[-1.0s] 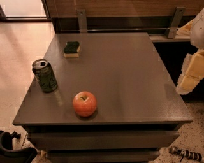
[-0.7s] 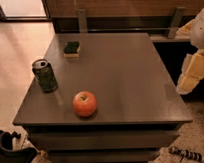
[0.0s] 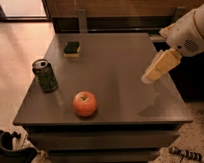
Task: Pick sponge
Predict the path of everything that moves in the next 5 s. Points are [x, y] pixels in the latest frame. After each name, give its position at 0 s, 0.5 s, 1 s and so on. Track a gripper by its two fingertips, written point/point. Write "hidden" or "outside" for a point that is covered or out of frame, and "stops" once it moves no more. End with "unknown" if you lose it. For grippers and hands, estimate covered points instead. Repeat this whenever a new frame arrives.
robot gripper with yellow fingers: [144, 80]/[160, 32] [112, 74]/[137, 34] [88, 63]/[121, 32] [88, 55]/[125, 25] [81, 55]/[119, 25] [71, 55]/[108, 25] [61, 55]/[96, 29] [55, 56]/[89, 35] [55, 60]/[85, 43] [58, 60]/[86, 46] [60, 58]/[85, 46]

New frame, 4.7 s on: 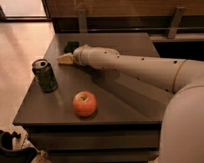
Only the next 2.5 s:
green and yellow sponge: [72, 50] [72, 50] [72, 49] [73, 49] [73, 49] [76, 37]
robot gripper with yellow fingers: [58, 60]/[86, 46] [60, 57]/[84, 46] [63, 55]/[82, 47] [65, 54]/[80, 49] [66, 53]/[80, 49] [70, 41]/[83, 37]

